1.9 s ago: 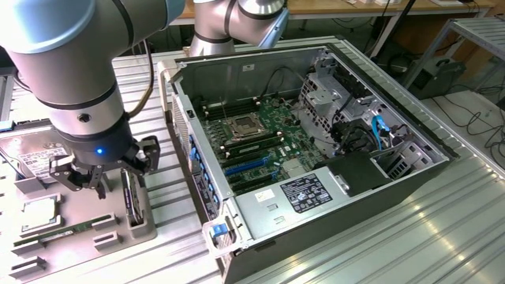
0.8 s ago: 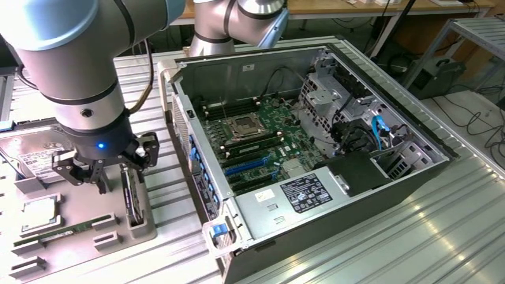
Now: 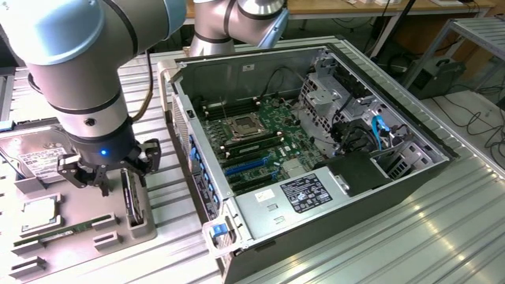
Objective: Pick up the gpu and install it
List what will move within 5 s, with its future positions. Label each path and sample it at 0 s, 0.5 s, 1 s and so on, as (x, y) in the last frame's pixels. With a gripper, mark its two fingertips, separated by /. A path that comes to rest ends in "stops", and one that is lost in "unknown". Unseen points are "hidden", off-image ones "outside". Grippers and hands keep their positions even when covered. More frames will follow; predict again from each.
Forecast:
gripper: (142, 184)/(109, 192) (142, 188)/(111, 195) (140, 190)/(116, 196) (139, 191)/(120, 196) (136, 192)/(126, 195) (136, 192)/(126, 195) (136, 192)/(126, 195) (135, 188)/(124, 191) stops

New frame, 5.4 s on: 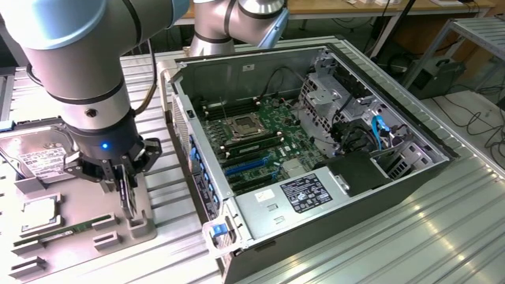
graphics card: (127, 189) (126, 187) (126, 185) (125, 183) (124, 182) (123, 180) (123, 179) (123, 178) (122, 176) stops
gripper: (133, 184)/(122, 186) (133, 182)/(121, 185) (132, 180)/(121, 183) (132, 179)/(120, 182) (131, 178)/(119, 180) (130, 176)/(119, 178) (130, 175)/(118, 177) (130, 173)/(118, 176) (129, 172)/(117, 174) stops

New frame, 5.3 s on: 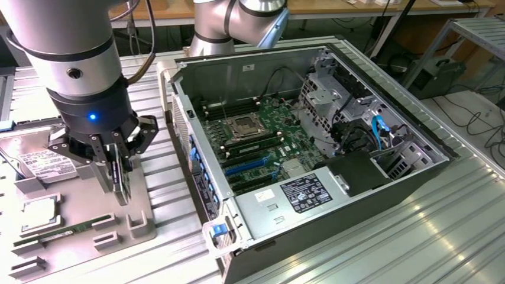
graphics card: (120, 172) (120, 171) (119, 170) (119, 169) (119, 168) (118, 167) (118, 166) (117, 165) (116, 164) stops
gripper: (128, 168)/(116, 171) (127, 167)/(115, 170) (127, 166)/(115, 169) (127, 166)/(114, 168) (126, 165)/(114, 167) (126, 164)/(114, 166) (126, 163)/(113, 166) (126, 162)/(113, 165) stops

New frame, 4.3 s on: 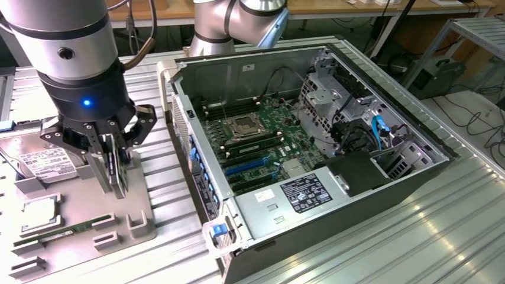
graphics card: (116, 163) (115, 162) (115, 160) (114, 159) (113, 157) (113, 156) (112, 154) (112, 152) (111, 150) (111, 148) (110, 146)
gripper: (125, 160)/(112, 163) (125, 159)/(112, 162) (124, 158)/(111, 160) (124, 156)/(110, 159) (123, 155)/(110, 157) (123, 153)/(109, 156) (122, 152)/(109, 154) (122, 150)/(108, 153) (121, 148)/(107, 151) (120, 146)/(106, 149) (119, 144)/(105, 147)

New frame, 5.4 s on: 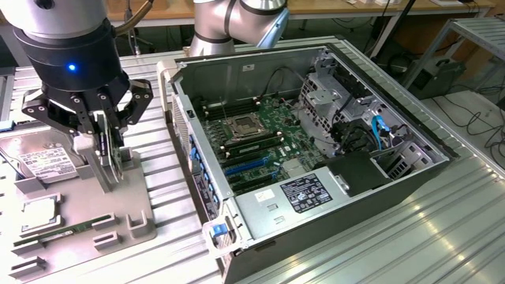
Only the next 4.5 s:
graphics card: (110, 145) (109, 144) (109, 142) (109, 140) (108, 138) (107, 136) (106, 135) (105, 133) stops
gripper: (119, 143)/(105, 146) (118, 142)/(104, 144) (118, 140)/(104, 143) (117, 139)/(103, 141) (117, 138)/(103, 140) (116, 136)/(102, 139) (116, 134)/(101, 137) (115, 133)/(101, 135) (115, 131)/(100, 133) (114, 129)/(99, 131)

